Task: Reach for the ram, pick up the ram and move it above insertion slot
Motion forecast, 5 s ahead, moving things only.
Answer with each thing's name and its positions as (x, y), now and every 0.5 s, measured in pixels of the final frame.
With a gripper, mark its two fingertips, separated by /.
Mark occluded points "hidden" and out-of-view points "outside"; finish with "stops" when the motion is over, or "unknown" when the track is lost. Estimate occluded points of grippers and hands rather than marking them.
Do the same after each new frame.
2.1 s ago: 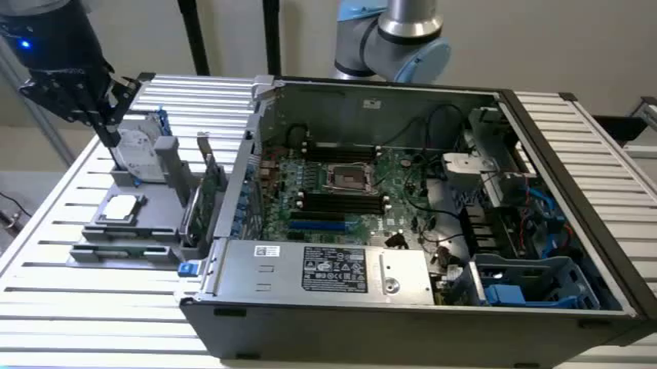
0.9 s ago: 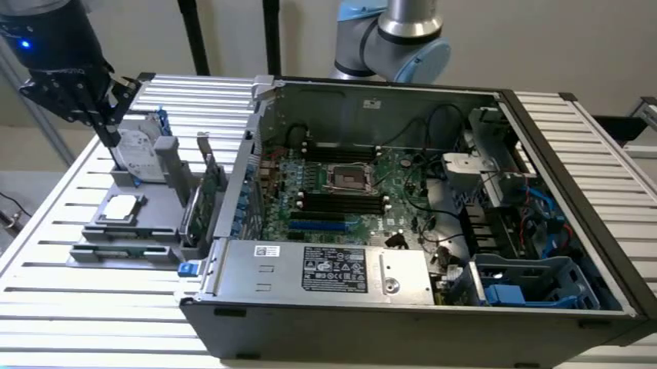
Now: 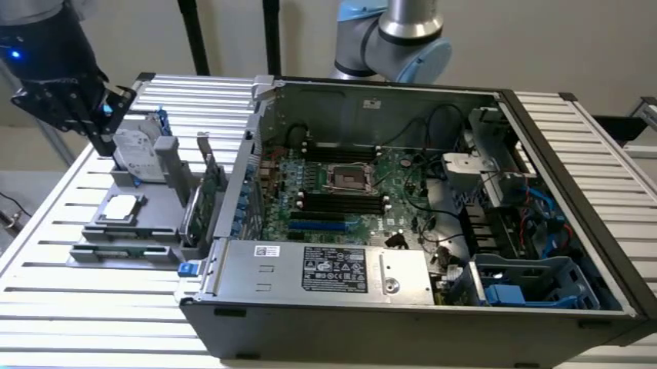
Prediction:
black robot gripper: (106, 156)/(111, 153) (102, 165)/(107, 162) (99, 172)/(104, 169) (98, 177)/(103, 174) stops

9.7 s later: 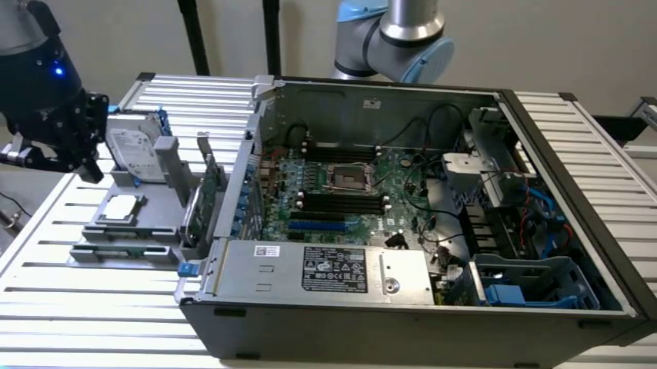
black robot gripper: (97, 182)/(100, 178) (96, 185)/(101, 178) (95, 187)/(102, 177) (94, 189)/(104, 176) (94, 192)/(105, 176) (95, 196)/(107, 179) (97, 203)/(109, 185) (100, 208)/(112, 191) (102, 213)/(115, 196) (105, 218)/(117, 201) (107, 223)/(118, 206)

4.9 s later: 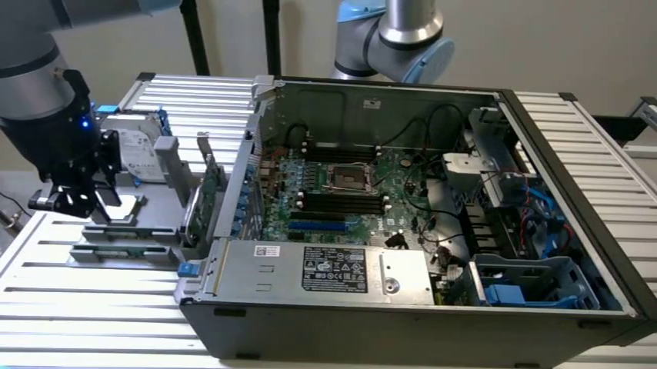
black robot gripper: (107, 222)/(118, 205) (109, 228)/(120, 210) (112, 233)/(122, 215) (114, 238)/(124, 220) (116, 242)/(126, 224) (118, 246)/(128, 227) (120, 249)/(129, 230) (122, 252)/(130, 234) stops

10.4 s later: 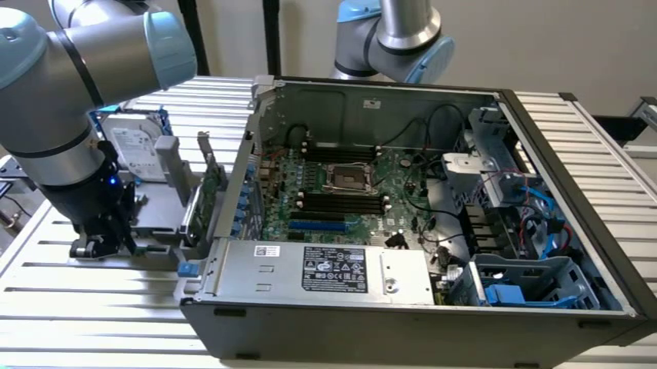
green RAM stick: (125, 252) (125, 252) (123, 249) (119, 245) (115, 238) (110, 229) (107, 220) (108, 209) (110, 198) (113, 186) (116, 175)
black robot gripper: (131, 252)/(133, 248) (131, 252)/(133, 247) (129, 249)/(131, 245) (126, 245)/(128, 241) (123, 239)/(125, 235) (119, 231)/(121, 227) (116, 221)/(118, 217) (118, 210)/(120, 206) (121, 198)/(123, 194) (125, 187)/(127, 183) (129, 175)/(131, 171)

